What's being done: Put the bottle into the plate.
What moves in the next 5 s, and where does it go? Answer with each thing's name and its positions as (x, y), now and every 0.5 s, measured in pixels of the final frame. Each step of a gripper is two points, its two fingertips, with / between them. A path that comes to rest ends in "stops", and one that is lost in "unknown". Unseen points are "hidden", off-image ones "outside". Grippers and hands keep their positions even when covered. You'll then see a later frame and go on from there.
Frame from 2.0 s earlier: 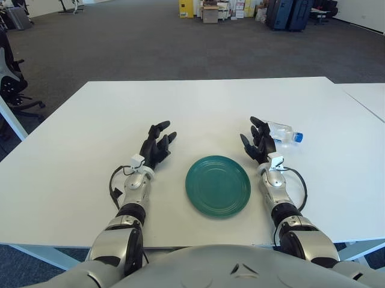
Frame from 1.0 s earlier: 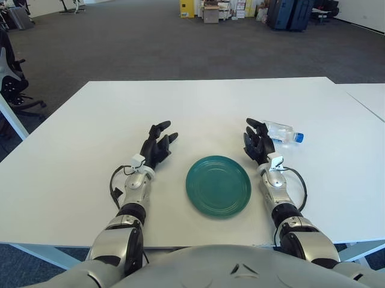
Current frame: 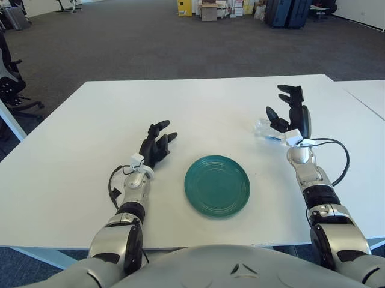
clear plastic bottle with blue cap: (279, 132) (279, 132) (279, 132) (279, 132) (278, 132) (276, 131) (276, 132) (276, 134) (276, 134) (275, 135) (268, 128)
right gripper: (267, 107)/(278, 86) (267, 109)/(277, 91) (262, 116)/(272, 98) (260, 126)/(269, 106) (261, 135)/(268, 115) (259, 140)/(265, 118) (261, 142)/(266, 120) (263, 145)/(266, 122) (265, 146)/(266, 123) (265, 147)/(266, 123) (259, 140)/(257, 117)

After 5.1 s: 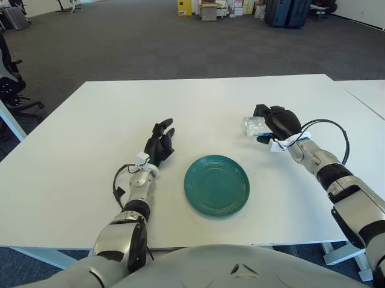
clear plastic bottle with blue cap: (266, 126) (254, 135) (242, 144) (232, 154) (225, 169) (223, 180) (220, 184) (218, 184) (217, 183) (217, 178) (219, 179)
right gripper: (257, 139)/(254, 115) (248, 149)/(242, 125) (239, 159)/(230, 134) (231, 170)/(219, 145) (228, 183)/(213, 158) (226, 196)/(210, 171) (223, 199)/(207, 175) (222, 201)/(205, 175) (220, 201)/(203, 173) (221, 197)/(199, 166) (223, 195)/(196, 161)

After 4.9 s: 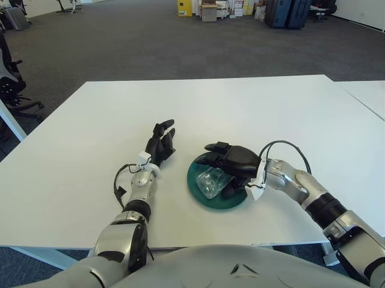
clear plastic bottle with blue cap: (218, 179) (220, 179) (220, 179) (212, 168) (210, 166) stops
right gripper: (222, 195)/(196, 161) (226, 193)/(197, 158) (228, 192)/(200, 158) (241, 139)/(234, 100) (261, 117)/(264, 80) (271, 119)/(277, 89) (262, 129)/(267, 110) (257, 125)/(263, 114) (245, 124)/(253, 114) stops

